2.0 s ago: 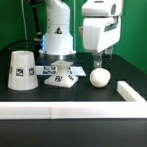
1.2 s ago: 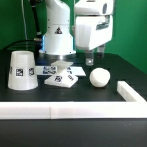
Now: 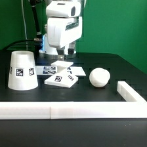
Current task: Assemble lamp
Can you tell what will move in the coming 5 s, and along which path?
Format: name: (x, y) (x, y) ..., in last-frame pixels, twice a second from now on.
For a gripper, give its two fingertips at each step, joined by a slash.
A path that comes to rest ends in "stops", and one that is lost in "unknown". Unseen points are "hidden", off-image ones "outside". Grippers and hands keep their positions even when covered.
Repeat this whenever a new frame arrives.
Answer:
white lamp base: (62, 75) (62, 75) (62, 75) (62, 75) (62, 75) (62, 76) (66, 83) (69, 84) (79, 87) (95, 90) (108, 93)
gripper: (63, 60)/(71, 55) (55, 63)/(63, 58) (57, 66)/(64, 61) (58, 69)/(65, 63) (59, 68)/(64, 64) (59, 69)/(65, 65) (63, 75)/(69, 70) (62, 75)/(72, 71) (70, 78)/(86, 75) (91, 80)/(111, 78) (99, 85)/(119, 82)

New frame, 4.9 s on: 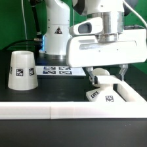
white lamp base: (107, 93) (114, 95) stops
gripper: (97, 84)/(118, 82) (104, 87)/(125, 85) (103, 88)/(127, 85) (98, 70)/(124, 68) (87, 60)/(110, 58) (83, 61)/(108, 60) (84, 65)/(108, 64) (83, 66)/(107, 65) (85, 64)/(109, 63) (86, 64)/(110, 63) (86, 68)/(110, 68)

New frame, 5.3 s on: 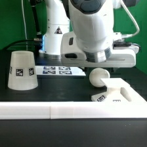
white lamp bulb: (100, 77) (100, 77) (100, 77) (100, 77) (100, 70) (99, 61) (99, 52) (102, 53) (105, 54) (106, 50) (106, 47)
gripper: (87, 71)/(111, 71) (89, 75)/(112, 75) (89, 80)/(111, 80) (90, 80)/(109, 80) (88, 65)/(108, 64) (90, 64)/(110, 62) (88, 56)/(109, 53) (88, 55)/(111, 52) (94, 50)/(115, 50) (95, 48)/(114, 49) (97, 43)/(115, 44)

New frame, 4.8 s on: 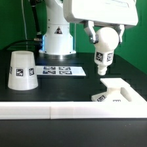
white lamp bulb: (106, 48) (107, 46) (109, 46) (114, 51) (119, 55) (118, 62) (117, 62) (118, 63) stops
gripper: (97, 42)/(115, 44) (101, 39)/(120, 40) (100, 39)/(118, 42) (105, 44)/(124, 46) (111, 47)/(128, 49) (110, 55)/(127, 57) (109, 55)/(126, 57) (106, 55)/(127, 58) (107, 46)/(128, 50) (107, 51)/(128, 53) (110, 56)/(130, 53)

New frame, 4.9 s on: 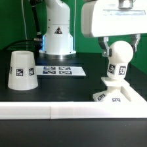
white lamp bulb: (119, 62) (118, 63) (118, 63) (117, 63) (115, 62) (113, 62) (113, 62) (114, 62) (115, 63) stops
gripper: (110, 55)/(130, 53) (108, 57)/(129, 54) (109, 57)/(126, 55) (107, 57)/(126, 55) (102, 56)/(126, 55) (102, 57)/(126, 55) (105, 56)/(124, 54) (110, 56)/(122, 56) (109, 57)/(126, 56) (105, 58)/(131, 56) (104, 59)/(133, 55)

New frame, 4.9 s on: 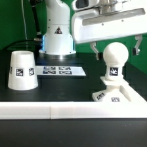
white lamp bulb: (115, 63) (115, 63) (115, 63) (116, 63) (116, 64) (116, 63) (115, 63) (117, 63) (119, 63) (117, 64) (115, 64)
gripper: (103, 59)/(132, 55) (106, 60)/(131, 56) (110, 60)/(124, 57) (117, 61)/(120, 58) (116, 62)/(119, 60) (111, 62)/(123, 60) (107, 61)/(127, 59) (103, 61)/(127, 59) (108, 63)/(133, 61) (106, 63)/(127, 61) (110, 64)/(125, 62)

